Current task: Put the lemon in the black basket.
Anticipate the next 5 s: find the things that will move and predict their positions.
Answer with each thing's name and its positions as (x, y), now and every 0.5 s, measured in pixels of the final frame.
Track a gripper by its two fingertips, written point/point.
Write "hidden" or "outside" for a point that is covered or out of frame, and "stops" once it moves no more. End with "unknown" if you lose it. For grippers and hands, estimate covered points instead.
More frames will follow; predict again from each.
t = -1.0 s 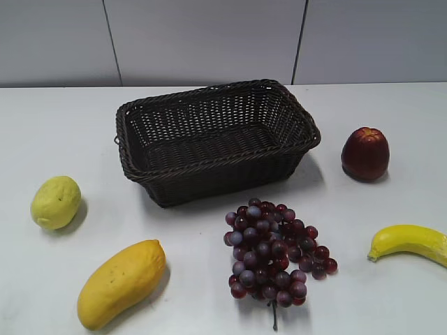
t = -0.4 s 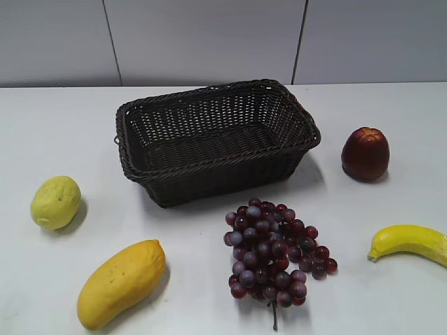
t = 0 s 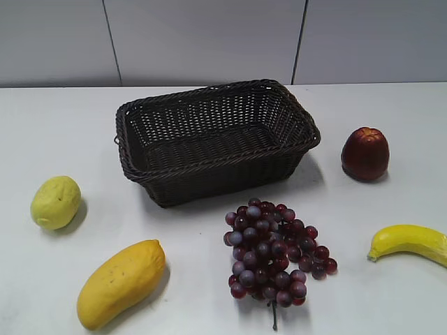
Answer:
yellow lemon: (56, 202) (55, 203) (54, 203) (52, 196) (61, 146) (138, 65) (214, 137) (249, 145) (256, 147) stops
black robot gripper: outside outside outside (25, 200)/(80, 198) (34, 148)/(89, 151) (107, 64)/(160, 63) (161, 119)/(205, 116) outside outside outside outside

